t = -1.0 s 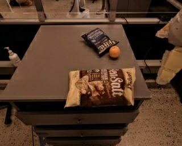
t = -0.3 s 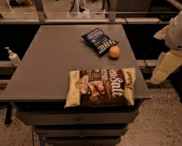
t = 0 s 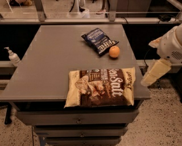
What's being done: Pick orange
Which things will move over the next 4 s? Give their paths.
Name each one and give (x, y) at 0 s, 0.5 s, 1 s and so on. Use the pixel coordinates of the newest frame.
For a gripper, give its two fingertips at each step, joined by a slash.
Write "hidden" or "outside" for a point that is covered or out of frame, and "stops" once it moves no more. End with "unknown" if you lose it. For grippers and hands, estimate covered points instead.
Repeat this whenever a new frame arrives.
robot gripper: (143, 84)/(149, 44) (135, 73)/(147, 39) (130, 67)/(145, 36) (127, 63)/(144, 34) (124, 59)/(143, 33) (117, 61)/(135, 36) (110, 62)/(127, 40) (107, 60)/(121, 44) (108, 56)/(116, 47)

